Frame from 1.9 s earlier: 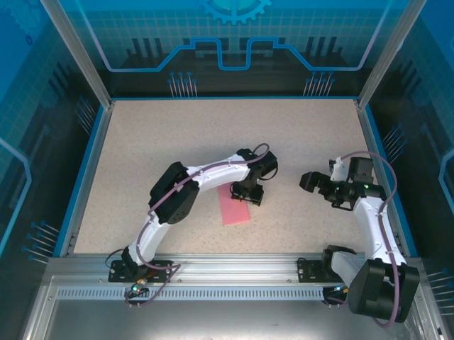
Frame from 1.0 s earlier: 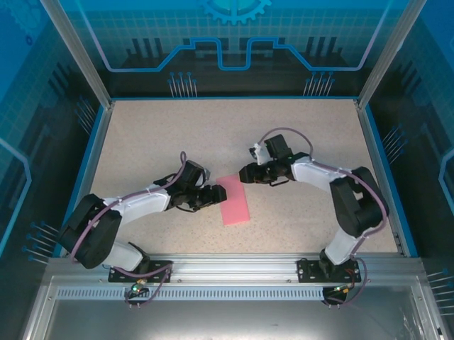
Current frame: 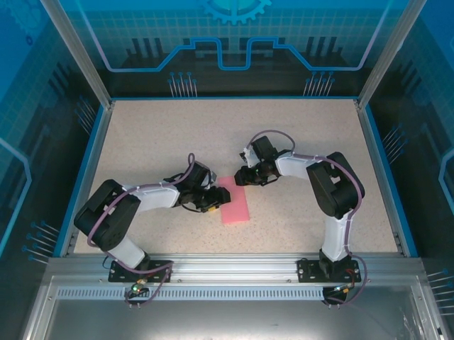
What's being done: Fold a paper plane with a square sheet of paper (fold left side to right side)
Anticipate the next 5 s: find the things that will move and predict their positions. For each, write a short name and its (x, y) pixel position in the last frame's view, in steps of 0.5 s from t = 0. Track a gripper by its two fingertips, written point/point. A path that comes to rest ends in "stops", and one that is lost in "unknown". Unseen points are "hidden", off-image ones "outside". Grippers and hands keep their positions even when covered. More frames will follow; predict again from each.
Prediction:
robot's left gripper: (218, 206)/(229, 202) (221, 206)/(229, 203) (225, 203)/(226, 203) (227, 202)/(227, 202) (228, 202)/(228, 202) (227, 203)/(228, 203) (219, 201)/(225, 198) (231, 187)/(233, 186) (239, 192)/(240, 192) stops
robot's right gripper: (236, 183)/(241, 183) (236, 183)/(241, 183) (235, 184)/(244, 183) (240, 209)/(251, 199) (233, 232)/(242, 214) (227, 220)/(230, 214) (231, 215)/(231, 215) (232, 216)/(232, 216) (234, 215)/(234, 215) (242, 207)/(242, 207) (245, 203)/(245, 203)

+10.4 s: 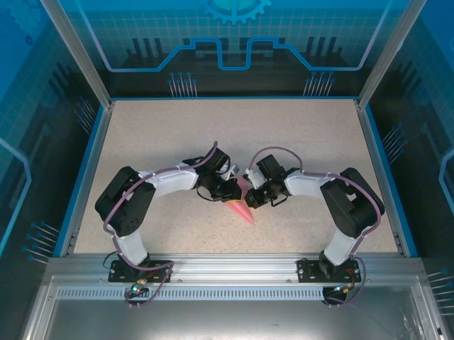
robot's left gripper: (239, 200)/(241, 200) (239, 203)/(241, 203) (235, 208)/(237, 208) (235, 208)/(237, 208) (235, 208)/(237, 208) (235, 208)/(237, 208) (235, 208)/(237, 208) (235, 208)/(237, 208) (235, 208)/(237, 208) (235, 208)/(237, 208) (241, 204)/(243, 204)
robot's right gripper: (247, 203)/(247, 203) (246, 203)/(246, 203) (246, 204)/(246, 204) (246, 198)/(250, 197) (245, 215)/(248, 215) (244, 221)/(247, 221) (245, 222)/(248, 222) (246, 225)/(250, 225) stops

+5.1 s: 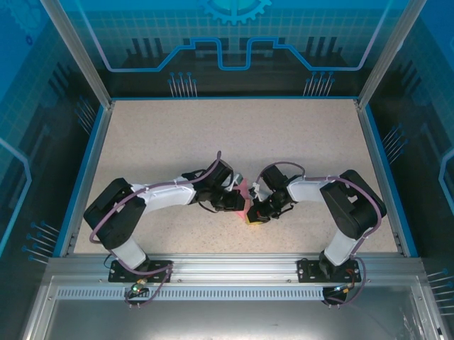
robot's left gripper: (242, 209)/(244, 209) (244, 214)/(245, 214) (243, 217)/(244, 217) (241, 214)/(242, 214) (225, 200)/(225, 200) (214, 192)/(219, 192) (211, 203)/(221, 198) (229, 210)/(233, 209) (234, 210)/(237, 209) (236, 210)/(239, 209) (233, 210)/(235, 209)
robot's right gripper: (249, 223)/(249, 223) (249, 223)/(249, 223) (249, 223)/(249, 223) (249, 223)/(249, 223) (249, 223)/(249, 223) (250, 223)/(251, 223) (250, 207)/(258, 204) (248, 204)/(253, 202) (244, 217)/(246, 217) stops

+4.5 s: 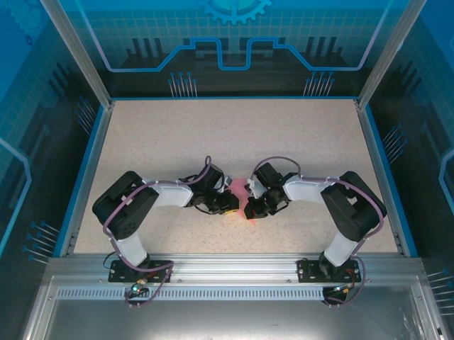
robot's left gripper: (236, 210)/(239, 209) (232, 210)/(235, 209) (222, 203)/(225, 202) (214, 205)/(224, 201) (220, 212)/(231, 206) (228, 209)/(238, 204) (234, 204)/(239, 201) (236, 200)/(241, 197) (237, 198)/(241, 196) (231, 201)/(239, 197) (220, 192)/(229, 186)
robot's right gripper: (247, 218)/(247, 218) (247, 218)/(247, 218) (246, 218)/(247, 218) (245, 207)/(253, 204) (247, 204)/(250, 203) (251, 201)/(252, 201) (252, 199)/(259, 196) (248, 217)/(256, 210) (244, 216)/(252, 209) (248, 213)/(249, 211) (247, 215)/(248, 214)

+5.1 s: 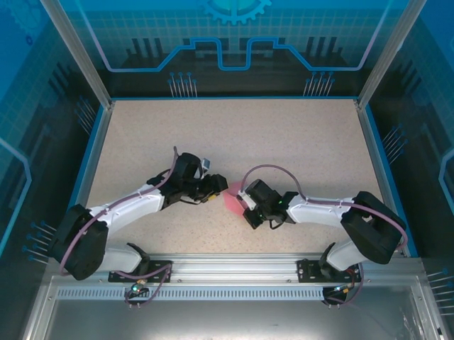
robot's left gripper: (219, 193)/(228, 187) (227, 203)/(232, 200) (235, 202)/(241, 198) stops
robot's right gripper: (247, 215)/(248, 215) (249, 216)/(249, 215) (248, 214)/(248, 214) (248, 216)/(248, 216) (248, 209)/(252, 209) (245, 206)/(246, 206) (249, 204)/(249, 204) (250, 205)/(250, 205) (250, 206)/(250, 206) (250, 202)/(255, 202) (251, 222)/(257, 220)

